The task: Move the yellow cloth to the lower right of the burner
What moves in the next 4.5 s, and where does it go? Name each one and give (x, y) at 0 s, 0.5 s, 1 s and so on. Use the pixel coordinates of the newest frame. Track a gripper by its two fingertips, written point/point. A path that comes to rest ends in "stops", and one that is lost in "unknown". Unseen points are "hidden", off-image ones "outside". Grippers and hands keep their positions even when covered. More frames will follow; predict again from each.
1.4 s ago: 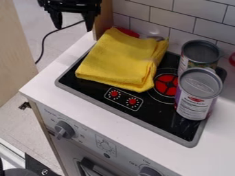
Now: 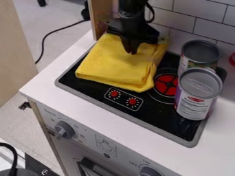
yellow cloth: (122, 60) (120, 61) (109, 71) (99, 82) (89, 94) (90, 89) (91, 84) (93, 85) stops
black robot gripper: (129, 53)/(134, 54) (130, 60)/(135, 61) (120, 71)/(125, 72) (110, 80)/(115, 81) (101, 92)/(106, 94) (98, 78)/(103, 79) (95, 63)/(100, 64) (85, 55)/(90, 56) (79, 37)/(84, 38) (62, 30)/(73, 30)

